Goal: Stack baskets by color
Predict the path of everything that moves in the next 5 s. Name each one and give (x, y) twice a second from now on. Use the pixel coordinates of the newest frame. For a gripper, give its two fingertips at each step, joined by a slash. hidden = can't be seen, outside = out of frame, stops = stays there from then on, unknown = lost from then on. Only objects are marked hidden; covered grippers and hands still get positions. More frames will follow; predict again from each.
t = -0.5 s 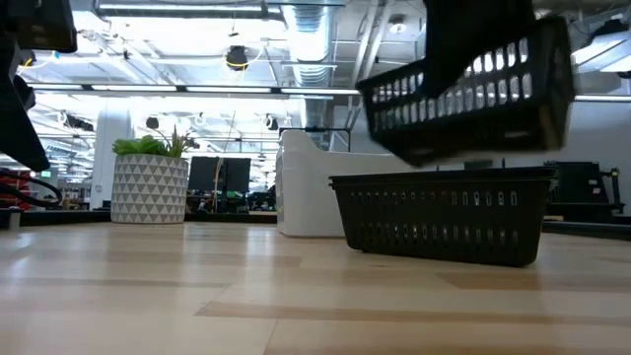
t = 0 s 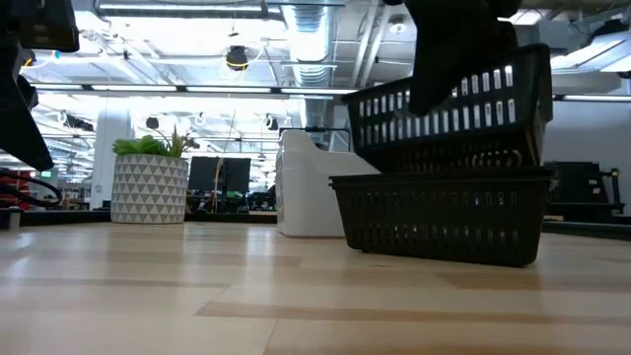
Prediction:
black slotted plastic basket: (449, 118) (449, 134) (449, 150) (450, 166) (451, 197) (451, 204) stops
robot's left gripper: (50, 164)/(43, 155) (50, 164)/(43, 155) (51, 165)/(45, 155) (49, 165)/(43, 156) (47, 122)/(37, 92) outside outside outside outside outside outside
robot's right gripper: (411, 116)/(413, 117) (419, 146)/(420, 146) (415, 146)/(419, 148) (414, 146)/(422, 149) (399, 37)/(409, 53) outside outside outside outside/(531, 22) (546, 55)/(523, 73) (534, 79)/(513, 94)

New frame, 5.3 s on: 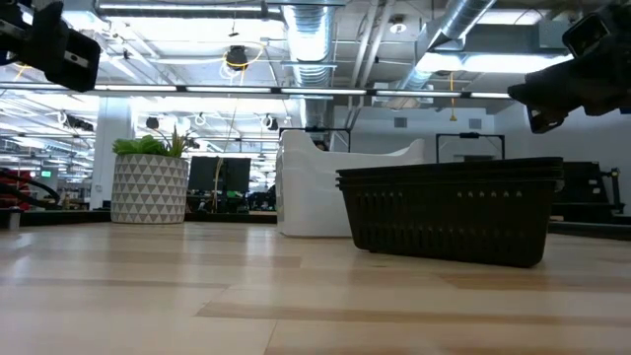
robot's left gripper: (51, 6)/outside (108, 36)/(64, 8) (140, 59)/(114, 34) stops
robot's right gripper: (525, 86)/(507, 99) (496, 101)/(486, 112) (493, 107)/(484, 117) stops

